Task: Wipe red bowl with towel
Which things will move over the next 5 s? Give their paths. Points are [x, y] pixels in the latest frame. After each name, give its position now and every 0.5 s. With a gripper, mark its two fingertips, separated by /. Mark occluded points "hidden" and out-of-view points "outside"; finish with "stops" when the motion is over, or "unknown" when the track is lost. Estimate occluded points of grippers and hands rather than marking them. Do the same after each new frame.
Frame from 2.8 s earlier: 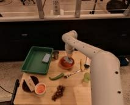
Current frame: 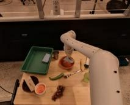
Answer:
light blue-grey towel: [69, 60] [69, 60] [69, 60] [69, 60] [68, 59] [65, 60] [67, 64] [69, 62] [69, 60] [66, 60] [66, 62]
robot's right gripper: [69, 58]/[68, 58] [69, 58]/[68, 58] [69, 58]/[68, 58] [70, 58]/[69, 58] [69, 57]/[68, 57] [66, 58]/[65, 58] [67, 62]/[66, 62] [70, 62]/[69, 61] [70, 58]/[69, 58] [66, 57]/[66, 57] [64, 60]/[64, 60]

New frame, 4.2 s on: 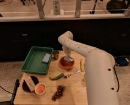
light blue-grey towel: [69, 59] [65, 60] [67, 63] [71, 62] [70, 60] [67, 59] [67, 62] [70, 63] [70, 60] [68, 59] [66, 61]
robot's right gripper: [69, 57]/[68, 57] [65, 58]/[64, 58] [66, 61]/[65, 61] [72, 61]/[71, 61] [71, 58]/[71, 57] [67, 57]/[67, 57] [66, 60]/[66, 60] [70, 62]/[69, 62] [71, 58]/[70, 58] [68, 57]/[68, 57] [65, 59]/[65, 59]

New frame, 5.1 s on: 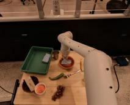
light blue-grey towel: [66, 62] [70, 63] [70, 61] stops
robot's right gripper: [65, 60]/[65, 60] [69, 62]/[68, 62] [70, 60]/[69, 60] stops

